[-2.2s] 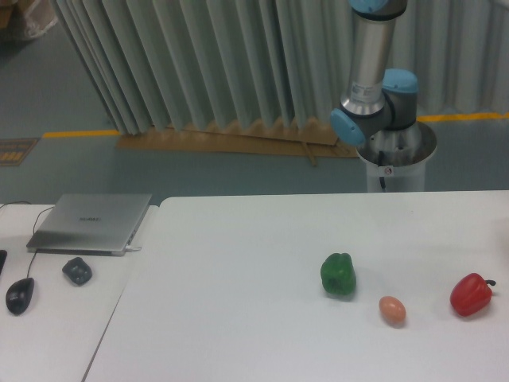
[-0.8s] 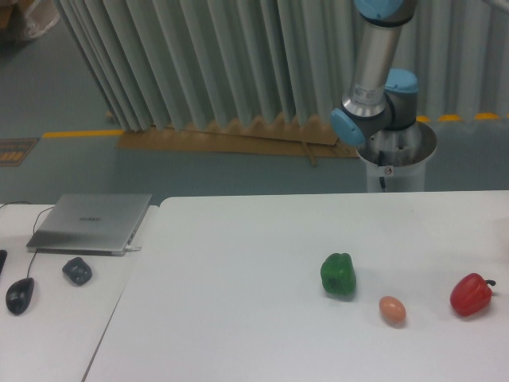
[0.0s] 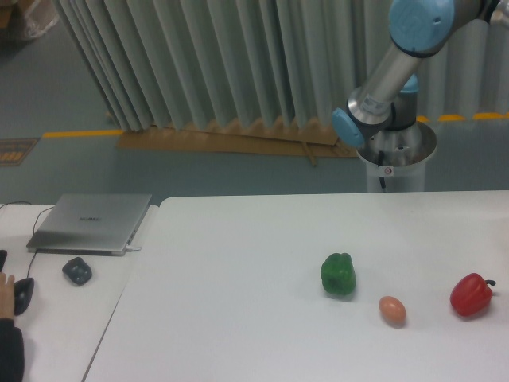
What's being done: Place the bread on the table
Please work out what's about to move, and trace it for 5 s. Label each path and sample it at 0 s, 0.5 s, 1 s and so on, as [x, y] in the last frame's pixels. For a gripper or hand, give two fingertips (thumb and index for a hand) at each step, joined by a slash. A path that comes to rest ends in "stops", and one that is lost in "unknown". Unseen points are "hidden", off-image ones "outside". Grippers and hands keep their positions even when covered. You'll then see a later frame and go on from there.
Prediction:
golden bread piece: hidden hidden hidden hidden hidden hidden hidden [497, 291] [496, 318] [501, 325] [501, 353]
human hand: [0, 294]/[2, 274] [0, 297]/[0, 278] [0, 297]/[0, 279] [0, 297]/[0, 279] [0, 292]/[6, 276] [0, 286]/[14, 271] [0, 287]/[16, 273] [0, 288]/[18, 274] [1, 288]/[20, 276] stops
gripper: outside outside outside outside outside outside outside outside/[500, 283] outside/[501, 313] outside/[486, 298] outside/[488, 297]

